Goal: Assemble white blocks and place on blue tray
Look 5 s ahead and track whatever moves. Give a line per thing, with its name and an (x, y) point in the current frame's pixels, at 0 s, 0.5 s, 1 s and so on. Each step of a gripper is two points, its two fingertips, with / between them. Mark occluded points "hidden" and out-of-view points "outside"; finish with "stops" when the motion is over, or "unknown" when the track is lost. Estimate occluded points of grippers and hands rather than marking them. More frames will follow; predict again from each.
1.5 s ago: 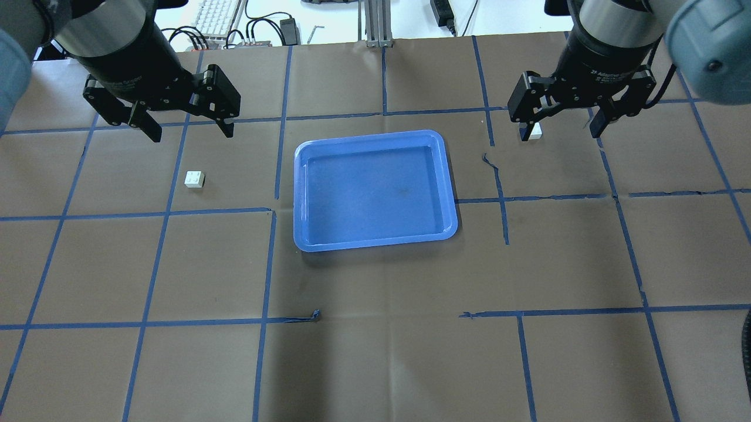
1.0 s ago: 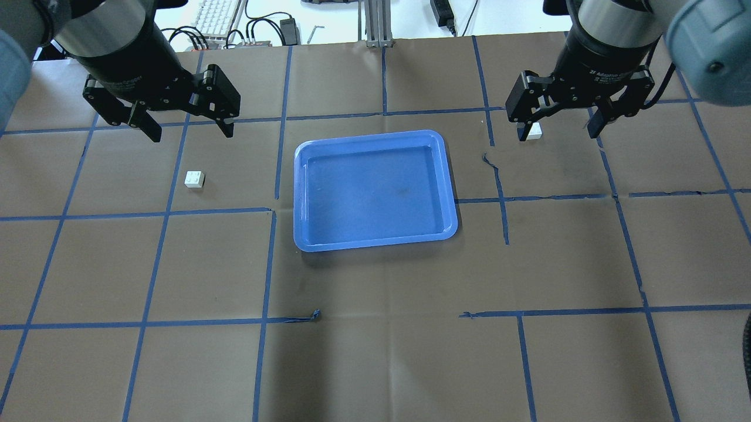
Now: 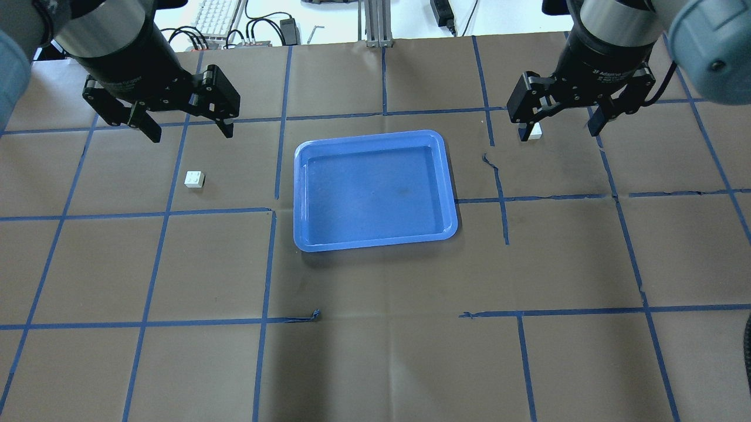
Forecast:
white block: (195, 179) (195, 179) (195, 179) (195, 179) (195, 179) (195, 177) (195, 173) (225, 161) hidden hidden hidden
white block: (533, 131) (533, 131) (533, 131) (533, 131) (533, 131) (533, 131) (533, 131) (533, 131) (533, 131) (536, 124) (543, 111)
robot's left gripper: (162, 137)/(228, 132) (144, 143)/(206, 136) (146, 138)/(195, 135) (167, 160)/(208, 161) (175, 174)/(212, 176) (181, 177)/(214, 179) (189, 174)/(203, 176) (220, 156)/(232, 163) (303, 157)/(312, 169) (350, 175)/(354, 189) (362, 191)/(365, 205)
robot's right gripper: (525, 136)/(588, 131) (538, 134)/(591, 111) (565, 137)/(590, 98) (597, 115)/(589, 71) (593, 95)/(578, 56) (571, 117)/(561, 83) (548, 135)/(539, 103) (541, 148)/(531, 118) (539, 145)/(531, 119) (535, 136)/(532, 124) (546, 114)/(542, 101)

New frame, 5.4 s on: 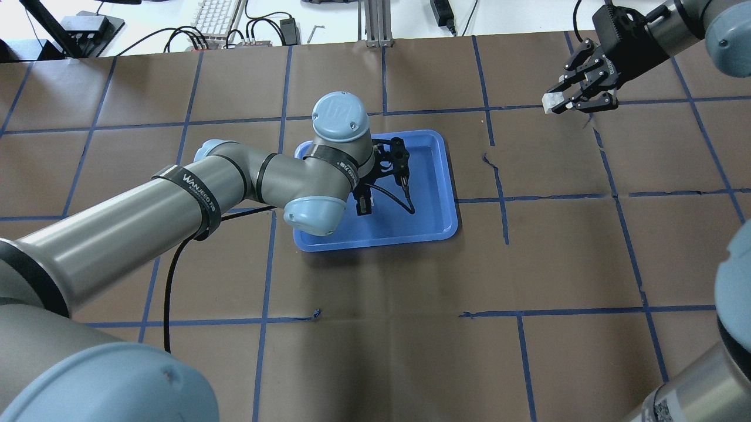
white block: (553, 102) (542, 140) (523, 158) (483, 163) (425, 174) (397, 183) (389, 191) (383, 197) stops
robot's left gripper: (365, 192)/(367, 207) (363, 177)/(368, 210) (346, 161)/(354, 201) (281, 152)/(294, 197) (217, 141)/(255, 175) (184, 133)/(245, 137) (168, 128)/(233, 127) stops
robot's right gripper: (553, 114)/(549, 99) (542, 155)/(538, 139) (528, 167)/(525, 151) (483, 170)/(481, 155) (419, 177)/(419, 162) (388, 197)/(388, 183) (385, 203)/(385, 189) (381, 205)/(381, 191) stops

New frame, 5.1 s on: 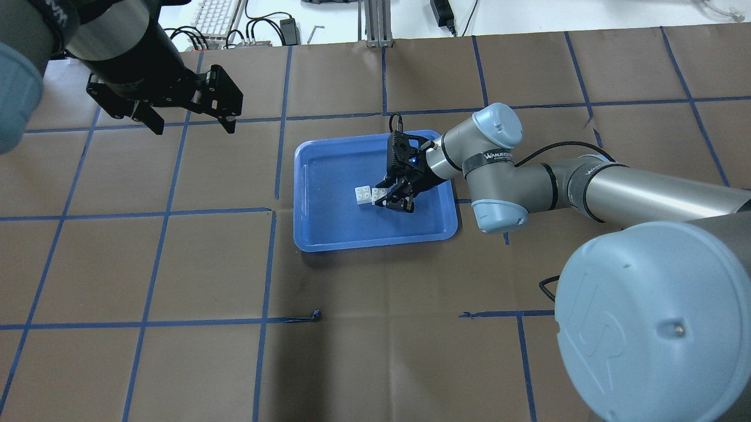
robot's right gripper: (379, 203)/(379, 190) (378, 203)/(379, 190) (375, 200)/(375, 187) (375, 202)/(375, 189) (374, 203)/(375, 189) (374, 203)/(375, 190) (375, 204)/(375, 191) (374, 203)/(375, 190) (374, 204)/(375, 190) (375, 206)/(377, 182) (381, 182)/(387, 147)

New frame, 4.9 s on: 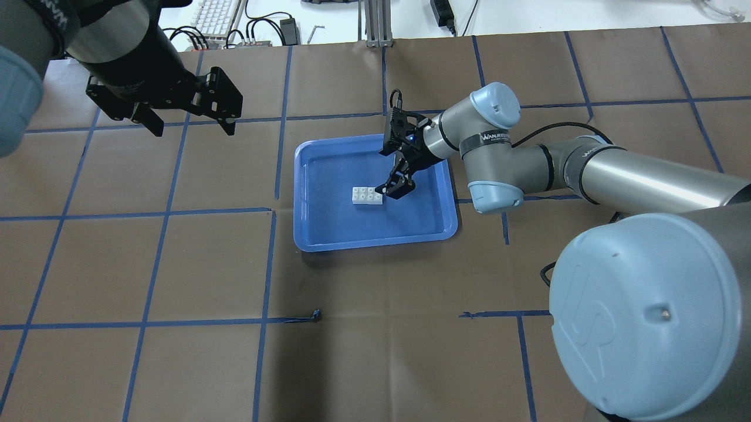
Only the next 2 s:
robot's right gripper: (379, 189)/(384, 154) (407, 158)/(417, 123) (454, 138)/(471, 103) (508, 136)/(543, 107) (531, 135)/(591, 125)

